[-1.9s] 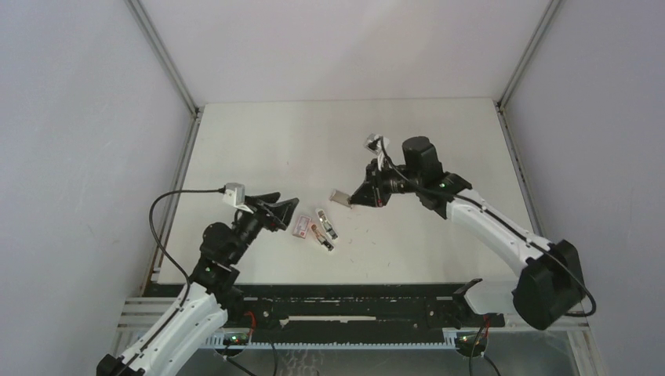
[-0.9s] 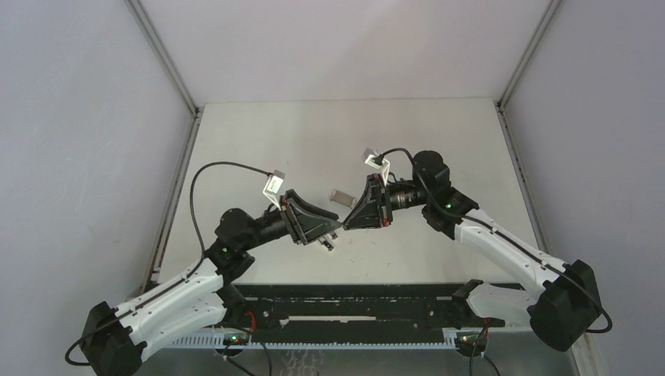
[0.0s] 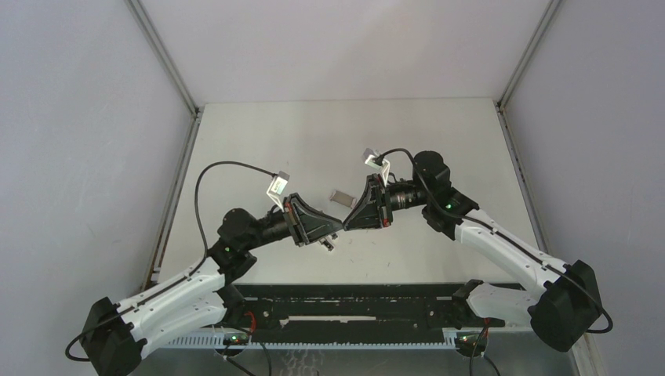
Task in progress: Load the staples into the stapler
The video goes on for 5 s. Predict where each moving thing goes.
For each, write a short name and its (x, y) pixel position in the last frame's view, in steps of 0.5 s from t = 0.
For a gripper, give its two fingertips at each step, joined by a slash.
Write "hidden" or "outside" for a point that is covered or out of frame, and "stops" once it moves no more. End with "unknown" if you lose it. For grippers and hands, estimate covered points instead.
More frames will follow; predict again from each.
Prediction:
robot's left gripper: (342, 222)/(342, 224) (341, 222)/(342, 222) (333, 216)/(334, 217) (328, 232)/(330, 232) (321, 240)/(323, 240) (316, 241)/(317, 240) (315, 238)/(316, 238) (313, 241)/(314, 241) (319, 239)/(321, 239) stops
robot's right gripper: (343, 226)/(343, 225) (344, 227)/(343, 221) (355, 214)/(357, 207) (356, 227)/(364, 224) (341, 237)/(349, 234) (326, 249)/(334, 244) (317, 251)/(324, 246) (326, 239)/(333, 235) (366, 218)/(375, 216) stops

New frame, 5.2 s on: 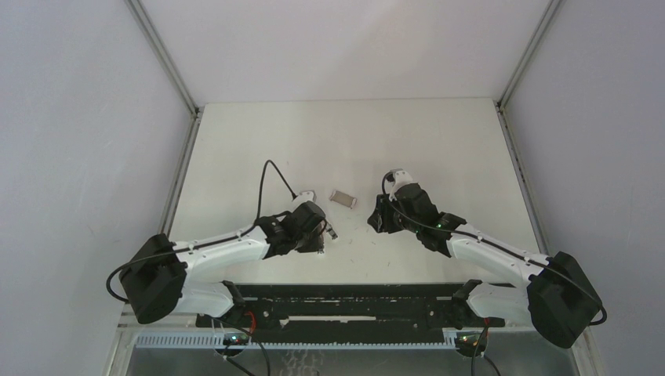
robot's left gripper: (319, 244)/(321, 244) (319, 245)/(321, 245) (319, 245)/(320, 245) (318, 245)/(320, 245) (318, 245)/(320, 245) (317, 245)/(319, 245) (316, 246)/(318, 246) (313, 246)/(321, 246) (310, 232)/(330, 231) (305, 242)/(324, 240) (310, 246)/(327, 244)

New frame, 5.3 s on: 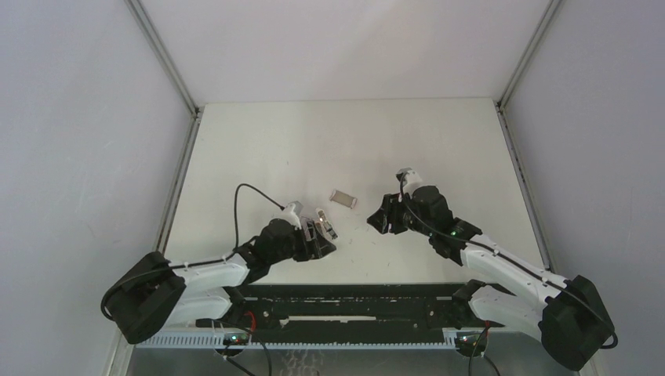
robot's left gripper: (319, 249)/(335, 247) (327, 250)/(342, 251) (299, 225)/(316, 227) (305, 218)/(321, 220) (306, 219)/(322, 221) (306, 220)/(322, 222) (298, 222)/(315, 223) (301, 229)/(317, 229) (312, 236)/(328, 237) (311, 229)/(328, 232) (319, 222)/(333, 233)
robot's right gripper: (368, 220)/(379, 217) (362, 230)/(372, 225) (336, 249)/(344, 241) (331, 255)/(336, 248) (327, 252)/(332, 245) (326, 248)/(331, 241) (325, 246)/(330, 240) (325, 246)/(329, 240) (325, 246)/(329, 240) (325, 248)/(333, 238) (353, 234)/(365, 222)

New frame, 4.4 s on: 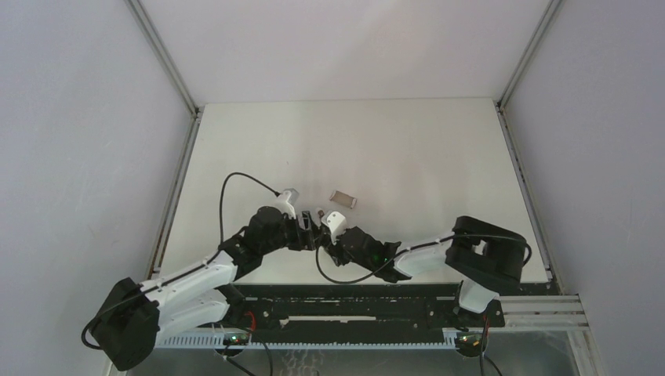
pink and white stapler: hidden (321, 239) (321, 238) (326, 239) (326, 241) (326, 243) (328, 244) (338, 244) (341, 245) stops
robot's left gripper: (312, 234)/(329, 236) (317, 221)/(332, 231) (321, 233)/(333, 245) (328, 244)/(340, 253) (327, 243)/(343, 255) (320, 247)/(334, 257) (326, 252)/(331, 256) (342, 244)/(347, 249) stops
robot's right gripper: (325, 248)/(332, 239) (347, 236)/(359, 224) (362, 232)/(374, 221) (364, 232)/(376, 221) (370, 226)/(383, 217) (371, 225)/(383, 218) (374, 225)/(387, 220) (362, 233)/(375, 233) (347, 237)/(360, 237) (346, 239)/(350, 240) (341, 237)/(352, 239)

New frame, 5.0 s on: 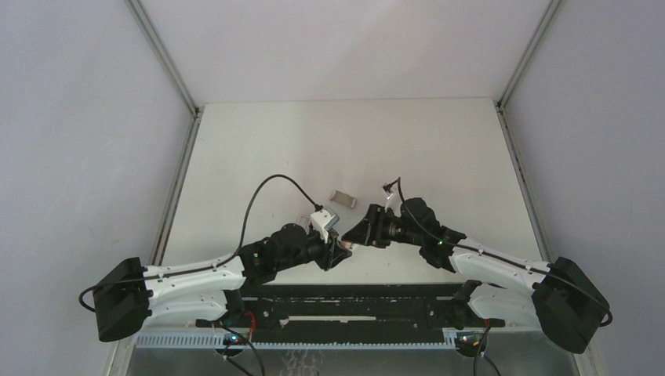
robot's left gripper: (346, 247)/(351, 251) (345, 248)/(350, 252) (343, 247)/(347, 251) (339, 247)/(344, 252) (342, 245)/(346, 250) (339, 246)/(343, 251) (333, 235)/(346, 252) (337, 233)/(343, 242) (336, 240)/(341, 245) stops
robot's right gripper: (343, 238)/(352, 239) (346, 238)/(350, 239) (340, 239)/(352, 240) (348, 240)/(349, 240) (345, 238)/(353, 238) (349, 239)/(349, 239) (351, 231)/(352, 231) (349, 231)/(349, 231) (344, 231)/(353, 234) (338, 235)/(353, 238) (328, 240)/(340, 241)

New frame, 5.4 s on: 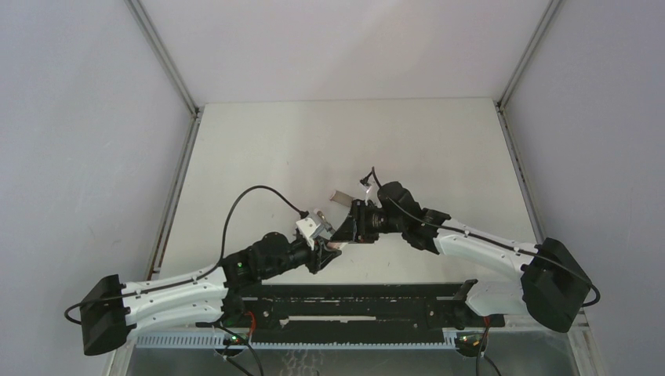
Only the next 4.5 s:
robot's left gripper: (336, 244)/(340, 249) (335, 243)/(340, 248) (335, 243)/(340, 248) (335, 242)/(340, 248) (335, 243)/(339, 249) (334, 244)/(338, 251) (332, 252)/(335, 259) (332, 252)/(336, 259) (332, 254)/(336, 261) (339, 261)/(342, 268)
robot's right gripper: (332, 240)/(339, 241) (329, 241)/(339, 242) (329, 241)/(339, 242) (330, 241)/(340, 242) (334, 242)/(339, 242) (344, 226)/(356, 224) (350, 237)/(365, 235) (345, 247)/(361, 244) (344, 244)/(360, 242) (363, 241)/(383, 242)

